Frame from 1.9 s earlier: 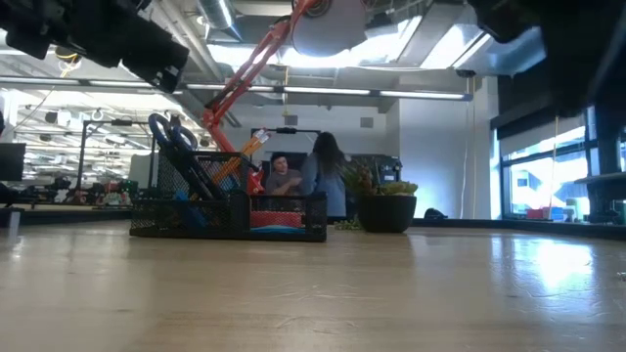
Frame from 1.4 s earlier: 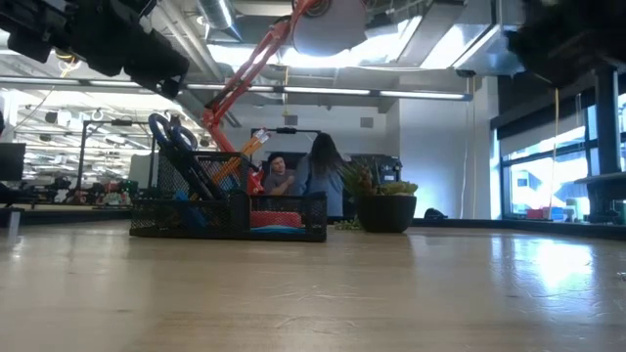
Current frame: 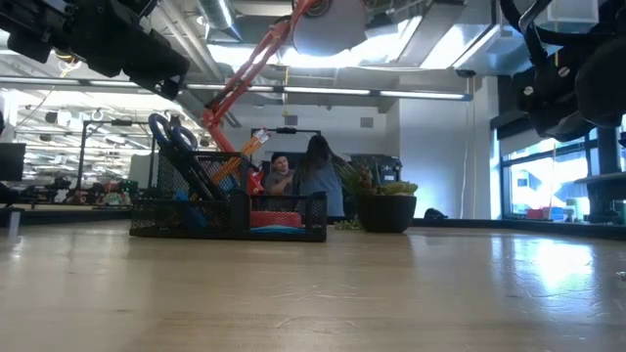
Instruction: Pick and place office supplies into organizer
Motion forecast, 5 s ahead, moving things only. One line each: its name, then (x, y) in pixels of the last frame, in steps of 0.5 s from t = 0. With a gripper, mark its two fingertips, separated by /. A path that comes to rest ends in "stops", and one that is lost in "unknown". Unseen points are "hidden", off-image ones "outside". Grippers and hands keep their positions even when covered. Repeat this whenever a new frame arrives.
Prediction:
black binder clip: hidden hidden hidden hidden hidden (289, 23) (281, 19) (275, 17) (275, 16) (275, 15) (279, 42)
robot's left gripper: (186, 65)/(173, 56) (187, 64)/(174, 55) (193, 53)/(180, 45) (206, 37)/(184, 53) (238, 8)/(220, 31) (244, 5)/(228, 32) (244, 5)/(228, 31) (240, 11)/(233, 22) (232, 11)/(231, 13) (232, 12)/(231, 12) (236, 16)/(236, 16)
robot's right gripper: outside outside outside (469, 42)/(488, 65) outside/(323, 33) outside/(289, 20) outside/(277, 12) outside/(277, 12) outside/(277, 12) outside/(276, 11) outside/(296, 16)

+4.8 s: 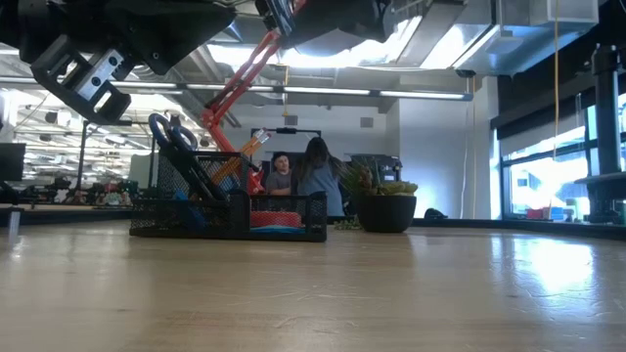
black binder clip: (276, 14) (285, 85) (235, 162) (200, 173) (190, 163) (180, 177) (187, 187) (175, 201) (163, 214) stops
robot's left gripper: (232, 12)/(231, 12) (253, 74)/(252, 74) (216, 141)/(216, 142) (179, 168)/(178, 168) (168, 131)/(167, 131) (166, 156)/(166, 156) (173, 164)/(173, 164) (169, 174)/(165, 176) (184, 163)/(177, 169) (213, 129)/(202, 129) (239, 90)/(226, 86)
robot's right gripper: outside/(280, 19) outside/(385, 56) (356, 13)/(386, 72) (351, 18)/(381, 73) (352, 19)/(381, 74) (352, 19)/(380, 74) (352, 19)/(380, 74) (349, 22)/(377, 75) (350, 22)/(378, 75) outside/(458, 65) outside

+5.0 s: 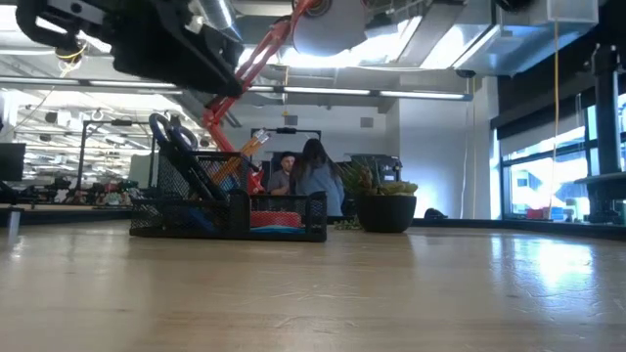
black binder clip: hidden hidden hidden hidden hidden hidden hidden hidden (282, 24) (266, 27) (253, 18)
robot's left gripper: (239, 90)/(226, 86) (241, 120)/(227, 119) (240, 122)/(224, 122) (240, 122)/(224, 122) (240, 122)/(224, 122) (240, 122)/(224, 123) (240, 122)/(224, 123) (243, 113)/(222, 125) (252, 22)/(224, 53) (254, 13)/(227, 43) (248, 18)/(232, 36)
robot's right gripper: outside outside outside outside outside outside outside (470, 70)/(501, 98) outside/(321, 30) outside/(273, 22) outside/(266, 15)

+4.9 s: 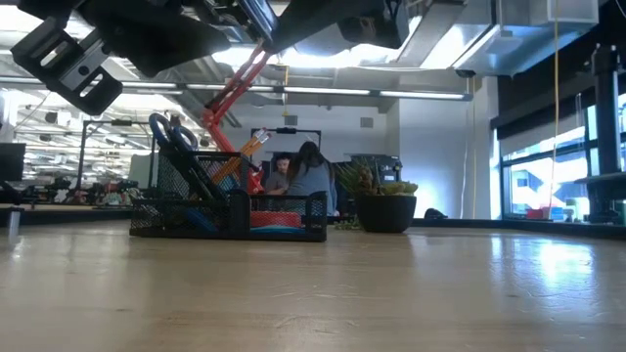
black binder clip: (252, 19) (254, 18) (255, 18) (255, 18) (255, 18) (265, 52) (259, 125) (209, 183) (212, 204) stops
robot's left gripper: (249, 16)/(230, 38) (243, 24)/(236, 31) (229, 17)/(223, 23) (227, 13)/(217, 23) (233, 19)/(232, 20) (235, 25)/(234, 26) (242, 115)/(242, 115) (193, 171)/(193, 171) (195, 170)/(191, 172) (191, 89)/(187, 87) (168, 34)/(164, 30)
robot's right gripper: outside/(266, 15) outside/(267, 15) outside/(268, 15) outside/(267, 15) outside/(268, 14) outside/(277, 23) (371, 55)/(393, 95) (406, 80)/(418, 99) (402, 79)/(416, 99) (404, 27)/(412, 37) (396, 7)/(392, 37)

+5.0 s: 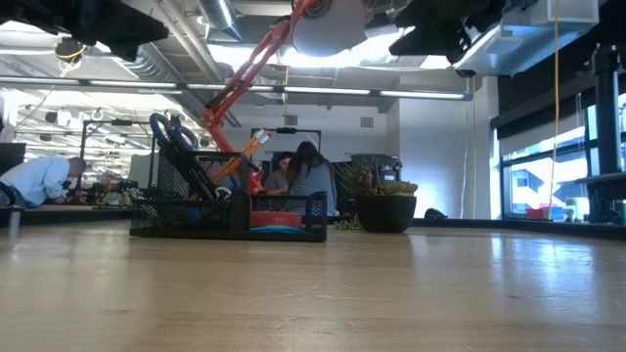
robot's left gripper: (168, 34)/(164, 30) (163, 29)/(160, 25) (158, 37)/(154, 33) (157, 57)/(154, 53) (156, 66)/(153, 62) (159, 71)/(156, 68) stops
robot's right gripper: (396, 7)/(392, 37) (436, 62)/(429, 78) (478, 45)/(463, 65) (502, 42)/(481, 63) (514, 56)/(492, 75) (513, 66)/(490, 81) stops

